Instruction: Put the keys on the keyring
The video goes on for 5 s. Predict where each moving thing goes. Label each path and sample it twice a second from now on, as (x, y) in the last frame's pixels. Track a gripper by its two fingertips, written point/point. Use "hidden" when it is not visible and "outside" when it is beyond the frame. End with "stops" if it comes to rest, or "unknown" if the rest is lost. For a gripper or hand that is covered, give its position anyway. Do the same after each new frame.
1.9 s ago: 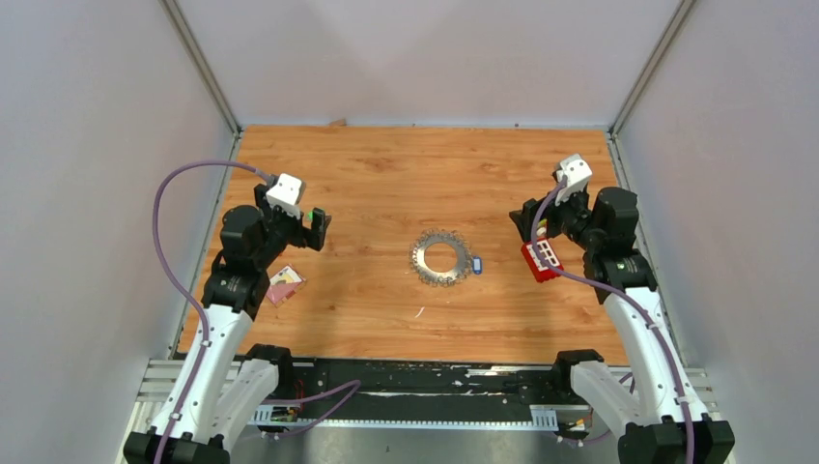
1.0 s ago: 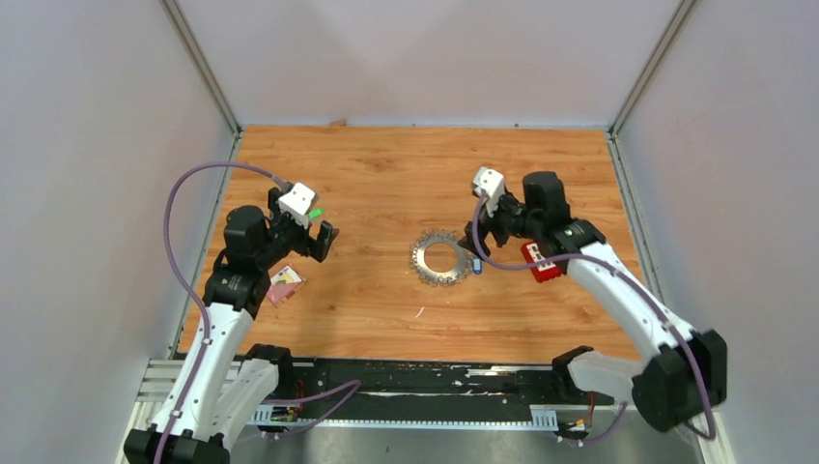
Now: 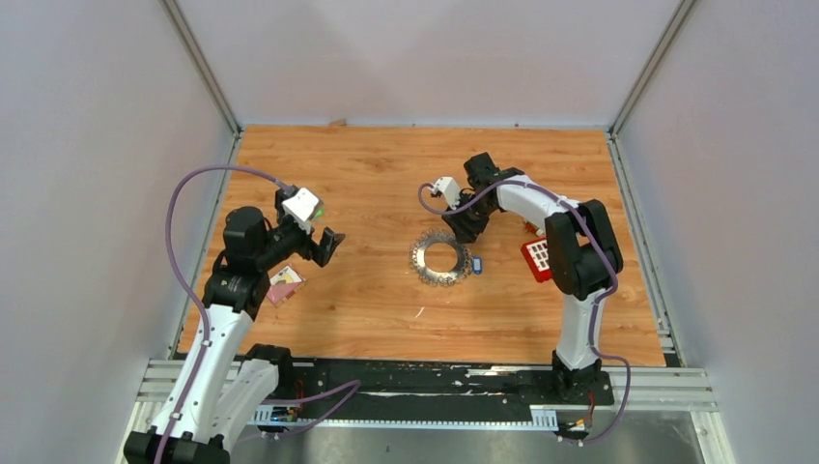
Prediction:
metal ring with wire loops: (442, 258) (442, 258) (442, 258) (440, 258) (428, 262) (417, 265) (411, 265) (416, 262) (424, 264) stops
blue key tag: (477, 265) (478, 266) (478, 266) (476, 266) (458, 264) (441, 262) (420, 266) (414, 267) (424, 267) stops
robot's left gripper: (314, 210)/(342, 234) (314, 210)/(343, 234) (315, 211)/(343, 236) (315, 211)/(343, 236) (323, 214)/(349, 240) (391, 203)/(399, 231) (414, 222)/(416, 239) (423, 238)/(424, 244) stops
robot's right gripper: (461, 243)/(466, 234) (464, 244)/(466, 240) (469, 246)/(472, 241) (468, 241)/(468, 241) (465, 221)/(465, 220) (436, 225)/(436, 224) (427, 242)/(427, 241) stops

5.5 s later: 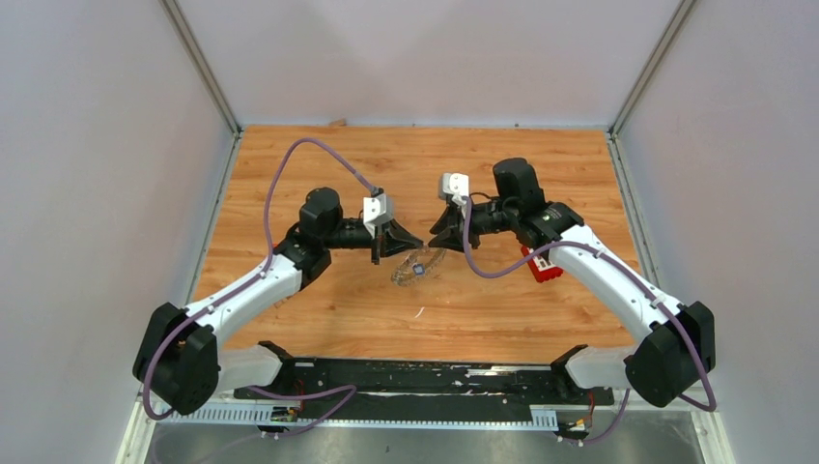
blue key tag: (418, 269) (414, 264) (411, 258) (416, 256) (410, 260) (418, 263) (426, 261) hidden (415, 264) (425, 267) (435, 270)
robot's left gripper: (422, 243)/(422, 243) (422, 238)/(422, 238) (422, 237)/(422, 237) (421, 235)/(421, 235) (420, 233)/(422, 244) (412, 235)/(411, 263) (418, 255)/(416, 275) (424, 255)/(421, 275) (420, 237)/(420, 256) stops
robot's right gripper: (428, 244)/(429, 234) (430, 253)/(429, 242) (426, 247)/(426, 241) (425, 241)/(425, 241) (427, 242)/(427, 241) (435, 251)/(435, 251) (436, 245)/(436, 245) (436, 235)/(436, 235) (435, 246)/(435, 246) (434, 252)/(434, 252) (434, 255)/(434, 254)

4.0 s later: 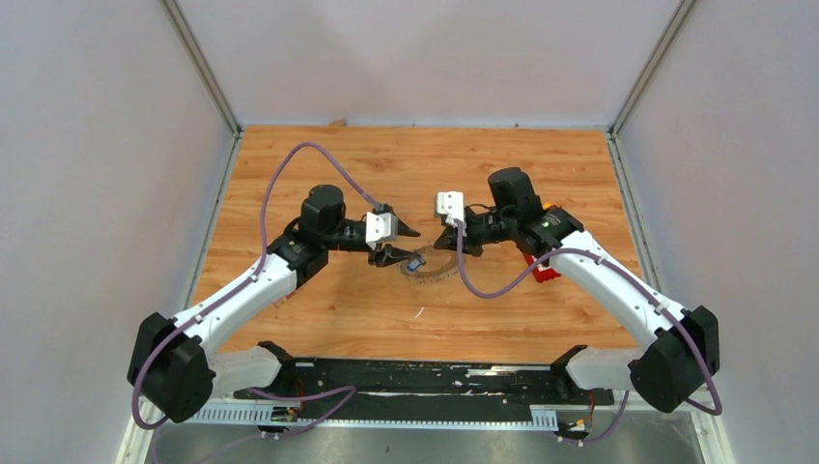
metal ring with wire loops: (430, 261) (430, 266) (431, 270) (432, 273) (430, 270) (428, 269) (427, 270) (426, 270) (420, 255) (413, 263) (424, 270)
blue key tag: (415, 264) (425, 267) (436, 270) (442, 272) (436, 273) (431, 275) (430, 276) (429, 276) (426, 260) (426, 271) (430, 274)
robot's left gripper: (420, 237)/(420, 256) (423, 237)/(422, 250) (426, 246)/(425, 253) (426, 247)/(425, 255) (428, 252)/(427, 256) (429, 250)/(429, 253) (429, 251)/(429, 255) (430, 253)/(430, 253) (424, 234)/(424, 234) (417, 246)/(417, 246) (420, 252)/(420, 252)

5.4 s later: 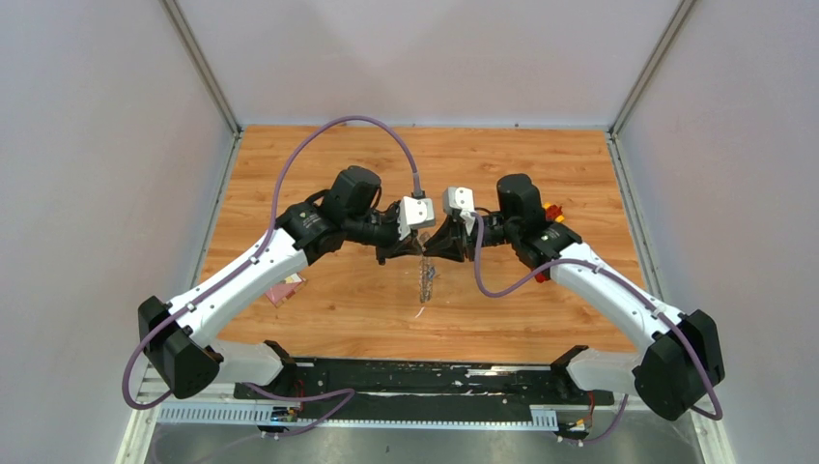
metal ring with wire loops: (426, 269) (422, 267) (421, 267) (420, 267) (418, 267) (418, 263) (407, 271) (411, 271) (413, 268) (409, 276) (415, 273)
blue key tag: (431, 273) (429, 273) (427, 273) (426, 272) (425, 272) (422, 271) (411, 272) (413, 277) stops
robot's left gripper: (422, 252)/(422, 252) (423, 252)/(423, 252) (410, 233)/(412, 248) (417, 246)/(417, 253) (420, 249)/(420, 249) (418, 244)/(418, 244) (407, 246)/(407, 246) (414, 253)/(414, 253) stops

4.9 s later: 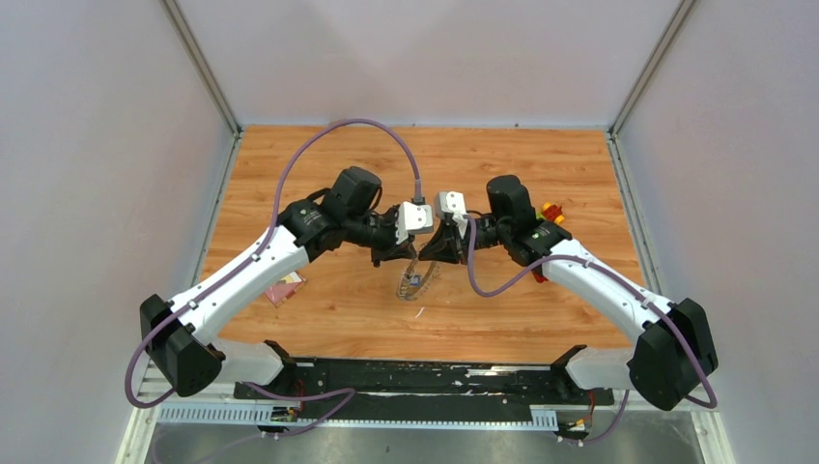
metal ring with wire loops: (416, 273) (412, 272) (412, 257) (416, 255) (415, 258) (412, 255) (410, 256) (409, 260) (412, 269) stops
blue key tag: (415, 281) (418, 274) (416, 259) (422, 259) (427, 264) (426, 260) (414, 263) (416, 265) (422, 270) (421, 275) (419, 279)
robot's left gripper: (416, 257)/(416, 257) (415, 247)/(416, 258) (412, 236)/(412, 243) (419, 238)/(419, 239) (420, 239)/(420, 239) (419, 236)/(419, 236) (410, 241)/(410, 241) (406, 242)/(406, 242) (408, 250)/(408, 250) (410, 258)/(410, 258) (411, 259)/(411, 259)
robot's right gripper: (418, 258)/(418, 257) (419, 252)/(419, 251) (423, 238)/(423, 237) (423, 237)/(423, 237) (423, 238)/(423, 238) (417, 246)/(417, 240) (417, 251)/(417, 242) (417, 252)/(417, 242) (415, 251)/(414, 242) (413, 255)/(412, 248) (412, 259)/(411, 254)

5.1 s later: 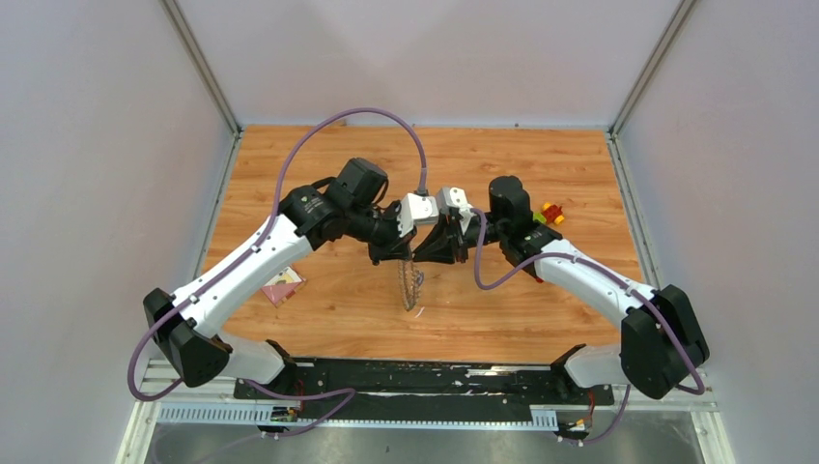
metal ring with wire loops: (409, 274) (415, 274) (420, 265) (421, 263) (420, 264) (416, 272) (407, 281) (398, 287) (393, 290) (401, 286) (407, 282)
blue key tag: (418, 279) (420, 277) (422, 271) (426, 264) (426, 266) (420, 277) (410, 289) (399, 296) (391, 298) (391, 293) (412, 291)
robot's left gripper: (411, 258)/(411, 258) (408, 248)/(409, 254) (399, 228)/(401, 244) (414, 242)/(414, 255) (417, 244)/(417, 245) (414, 249)/(414, 249) (404, 269)/(404, 269) (395, 274)/(395, 274) (388, 280)/(388, 280) (392, 277)/(392, 277) (403, 268)/(403, 268)
robot's right gripper: (412, 259)/(411, 255) (413, 257)/(413, 256) (416, 248)/(416, 248) (416, 245)/(416, 245) (416, 244)/(416, 244) (418, 249)/(417, 246) (423, 265)/(421, 254) (424, 270)/(422, 261) (422, 275)/(420, 266) stops

